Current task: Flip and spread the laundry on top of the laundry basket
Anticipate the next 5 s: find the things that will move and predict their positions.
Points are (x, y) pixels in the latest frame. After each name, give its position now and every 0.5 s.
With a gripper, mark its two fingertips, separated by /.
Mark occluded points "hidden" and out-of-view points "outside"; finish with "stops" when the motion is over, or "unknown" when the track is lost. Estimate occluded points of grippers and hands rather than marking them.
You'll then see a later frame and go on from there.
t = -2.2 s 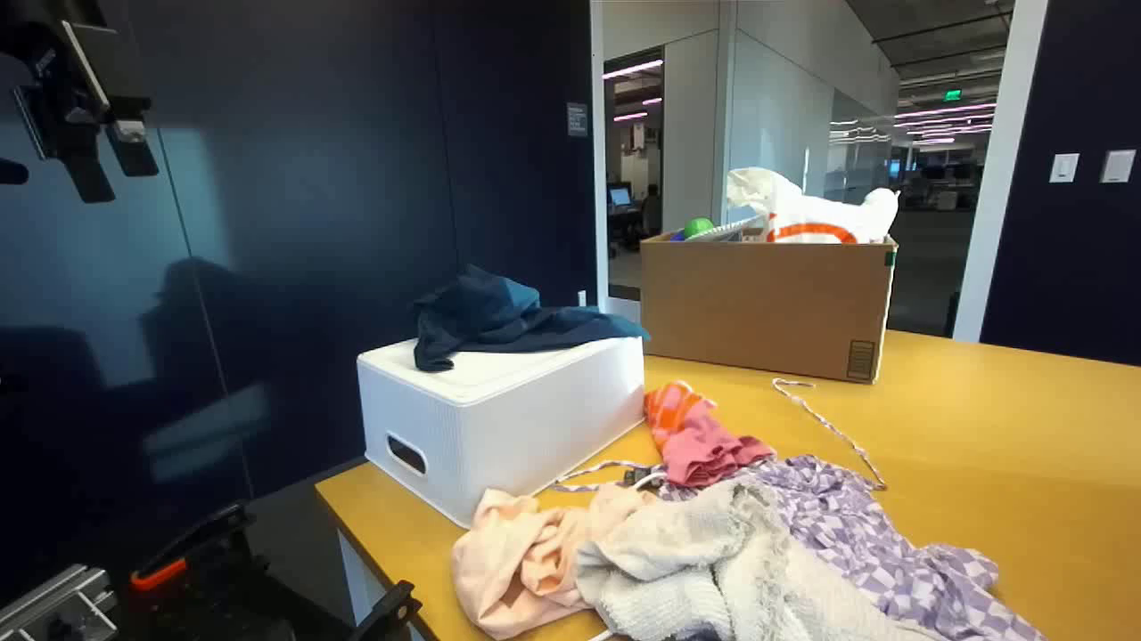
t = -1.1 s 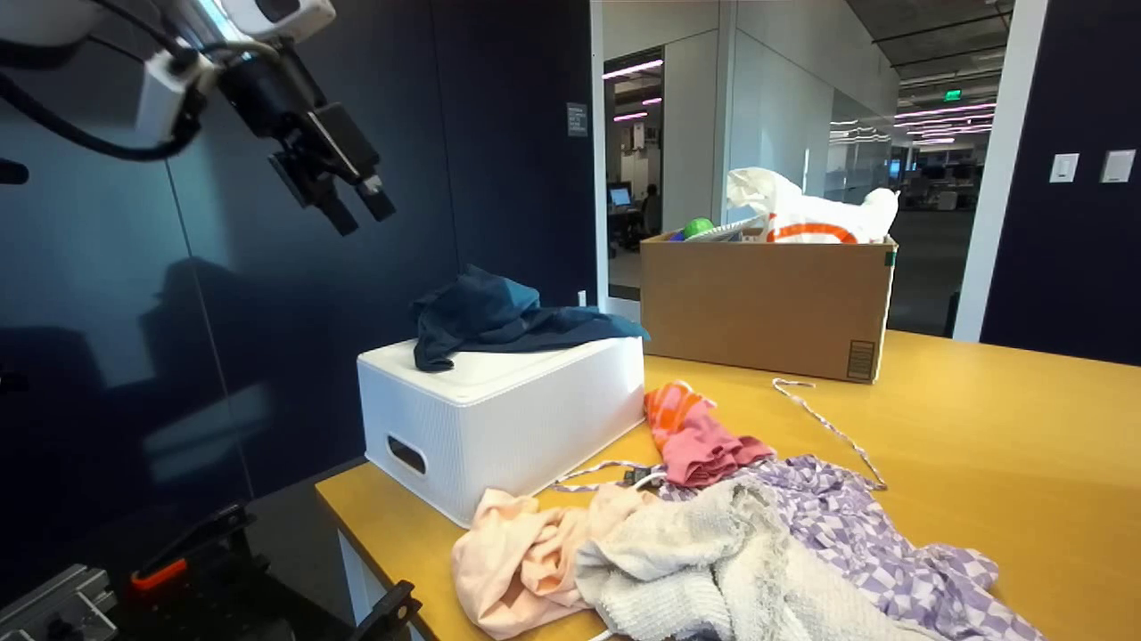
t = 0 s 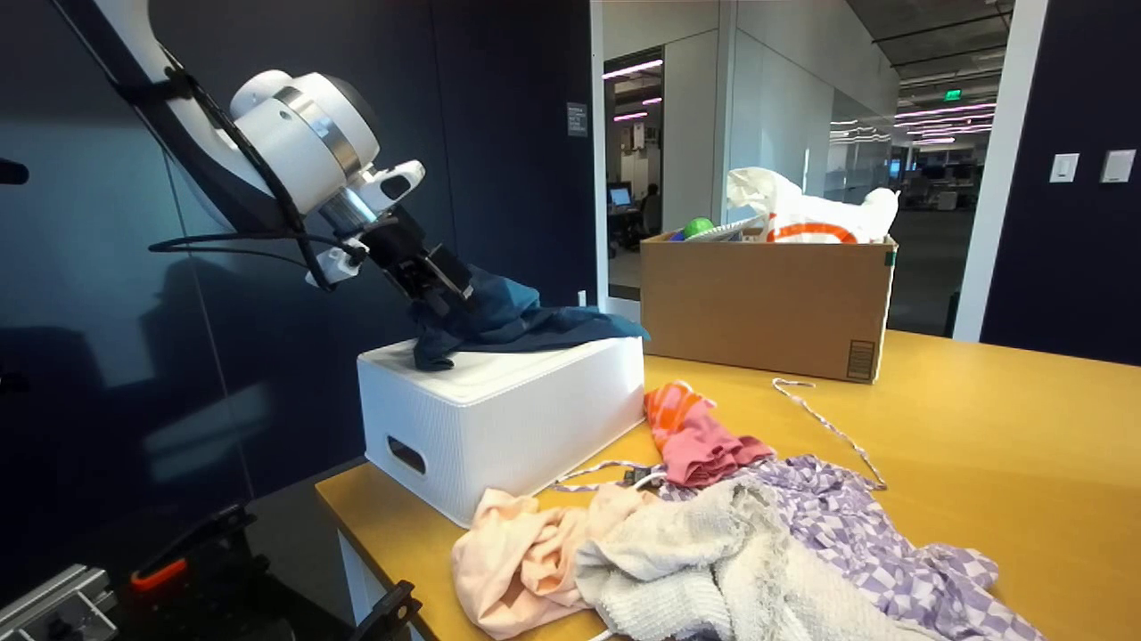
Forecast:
dark blue garment: (505, 320) (501, 319) (501, 320) (501, 320) (502, 320) (511, 317) (595, 300) (623, 301) (588, 282) (549, 261) (516, 285)
gripper: (479, 308)/(448, 312) (478, 279)/(448, 283) (475, 270)/(446, 274) (475, 279)/(453, 281) (474, 285)/(468, 285) (504, 261)/(503, 261) (620, 194)/(619, 194) (621, 195)/(620, 196) (543, 185)/(542, 185) (503, 133)/(502, 134) (482, 78)/(481, 80)

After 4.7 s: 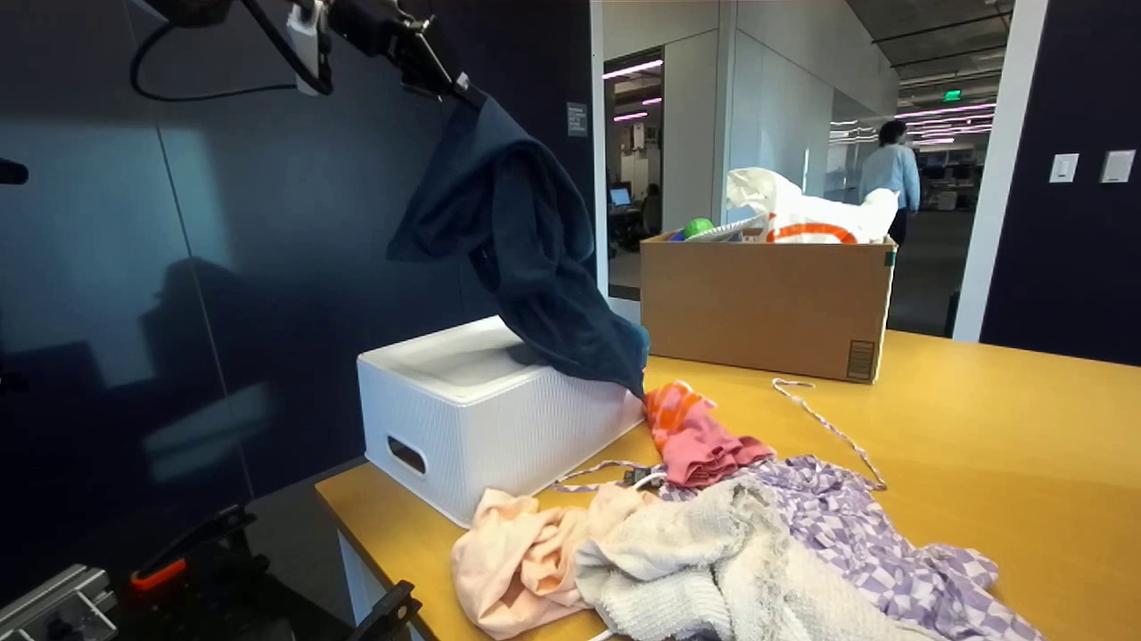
dark blue garment: (524, 246) (509, 319) (501, 363) (492, 372) (488, 387) (488, 401) stops
gripper: (485, 104)/(484, 105) (491, 118)/(490, 120) (483, 199)/(482, 199) (441, 199)/(439, 200) (453, 247)/(451, 247) (449, 274)/(447, 274) (469, 277)/(461, 277) (473, 219)/(432, 225) (492, 137)/(432, 163) (499, 196)/(431, 226) (489, 235)/(420, 268)

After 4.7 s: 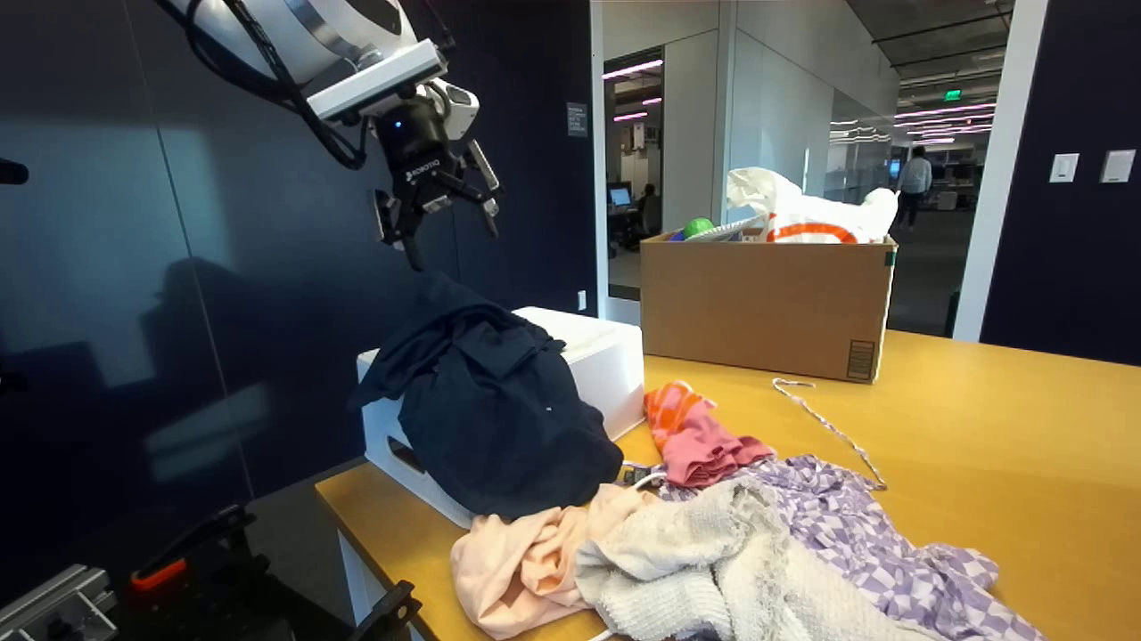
gripper: (494, 236)/(425, 268) (481, 236)/(412, 270) (452, 237)/(376, 284) (444, 291)/(376, 348) (476, 300)/(419, 363) (511, 326)/(464, 387) (526, 308)/(484, 368) (529, 304)/(489, 363) (528, 326)/(502, 364) (532, 332)/(530, 336) (576, 292)/(576, 293)

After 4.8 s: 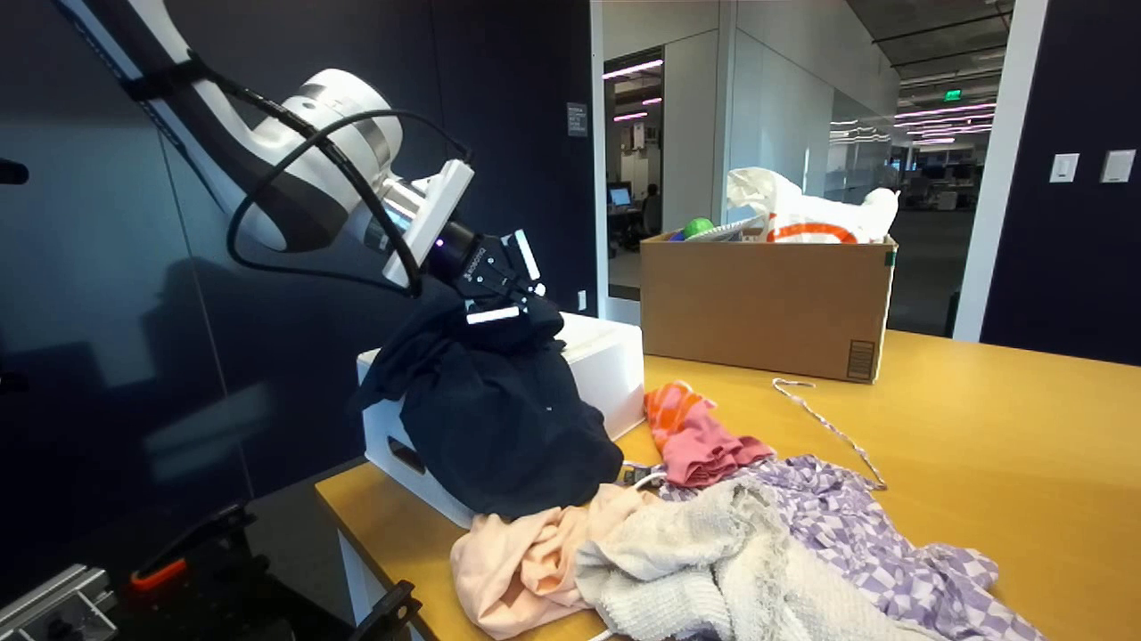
dark blue garment: (490, 401) (508, 389) (526, 378) (538, 371) stops
gripper: (558, 310)/(557, 311) (593, 268)/(593, 269) (558, 234)/(557, 235) (534, 229)/(532, 235) (533, 175)/(520, 208) (474, 117)/(433, 161) (502, 187)/(446, 209) (451, 293)/(392, 289) (436, 307)/(375, 295) (466, 340)/(405, 325) (489, 353)/(431, 339)

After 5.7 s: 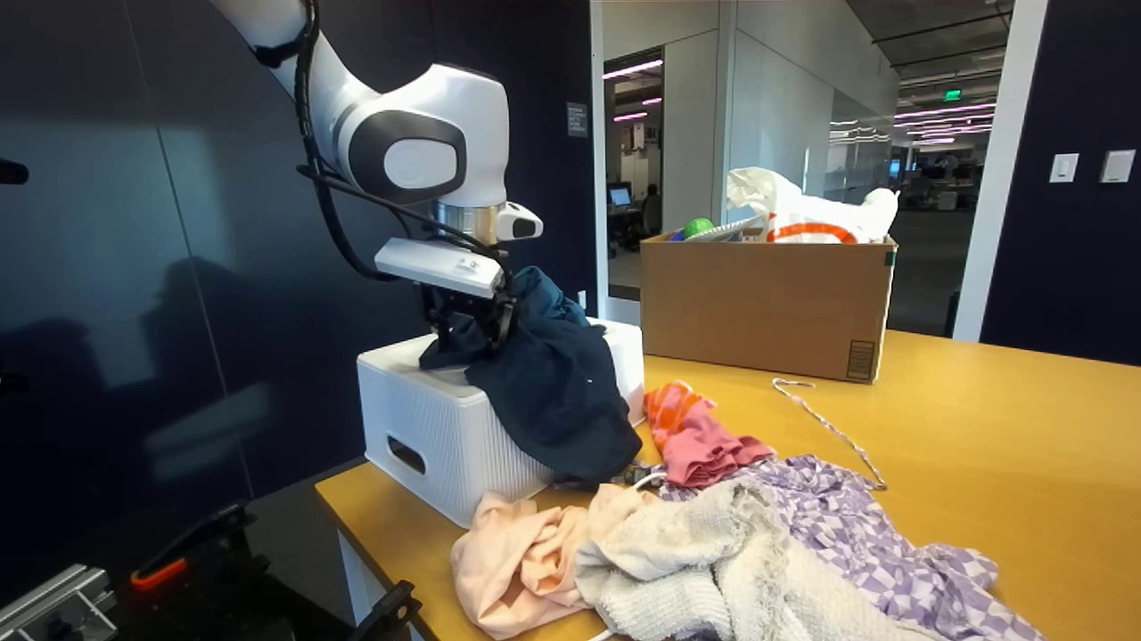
gripper: (490, 361)/(446, 350) (471, 360)/(459, 357) (469, 351)/(455, 348) (483, 355)/(437, 343) (486, 356)/(430, 342) (474, 356)/(420, 343) (459, 359)/(436, 354) (445, 336)/(443, 336) (486, 310)/(483, 309) (461, 280)/(459, 280) (366, 248)/(364, 248)

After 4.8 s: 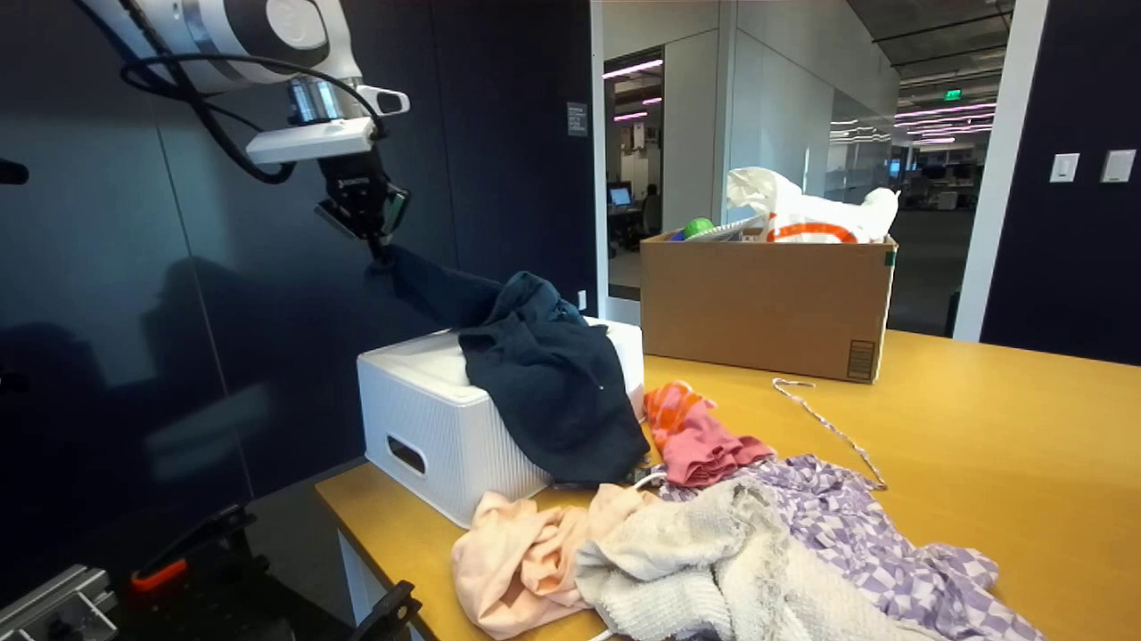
dark blue garment: (535, 370) (511, 360) (484, 360) (485, 368) (499, 376) stops
gripper: (390, 262)/(388, 263) (355, 235)/(352, 236) (312, 219)/(310, 219) (339, 255)/(333, 256) (344, 239)/(305, 248) (386, 232)/(325, 255) (387, 326)/(315, 350) (410, 361)/(340, 397) (423, 355)/(362, 395) (429, 345)/(373, 388) (428, 355)/(393, 383)

